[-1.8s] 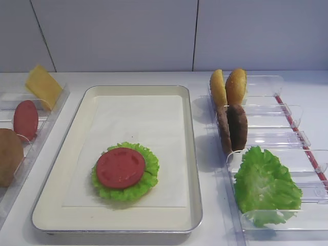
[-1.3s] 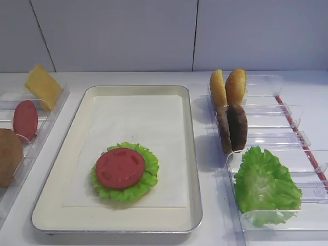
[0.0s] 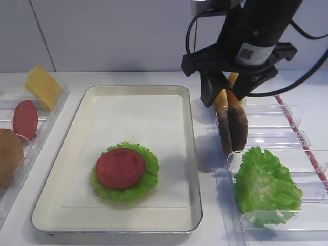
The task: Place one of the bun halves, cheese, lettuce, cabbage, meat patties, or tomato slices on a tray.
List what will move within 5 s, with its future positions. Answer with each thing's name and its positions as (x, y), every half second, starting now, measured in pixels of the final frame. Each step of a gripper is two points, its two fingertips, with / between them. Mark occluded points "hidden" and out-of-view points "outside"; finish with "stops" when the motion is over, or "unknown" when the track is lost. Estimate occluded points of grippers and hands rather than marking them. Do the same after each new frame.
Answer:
brown meat patty: (224, 130) (224, 130) (224, 130) (225, 131) (228, 130) (226, 113) (218, 84) (201, 117) (182, 141) (165, 122) (121, 131)
robot's right gripper: (206, 102)/(231, 97) (205, 104)/(230, 100) (207, 114)/(223, 112) (209, 121)/(222, 118) (219, 121)/(227, 119) (219, 88)/(228, 86) (212, 60)/(222, 59) (195, 103)/(205, 104) (177, 127)/(186, 127) (168, 104)/(175, 107) (130, 112)/(134, 118)

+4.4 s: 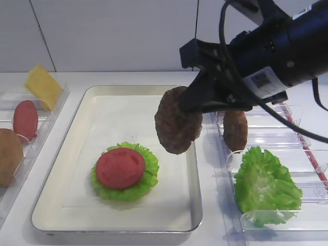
brown meat patty: (178, 120) (131, 129) (117, 138) (118, 153) (119, 158) (118, 162) (120, 164) stops
robot's right gripper: (177, 105)/(185, 107) (135, 111)/(140, 116) (127, 124)/(131, 130) (130, 140)/(133, 145) (130, 142)/(134, 147) (127, 143)/(133, 151) (133, 130)/(143, 148) (146, 127)/(161, 140) (188, 64)/(210, 66) (242, 17)/(270, 12) outside

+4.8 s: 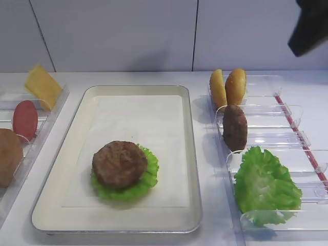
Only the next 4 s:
robot's right gripper: (296, 44)/(327, 35) outside outside stops

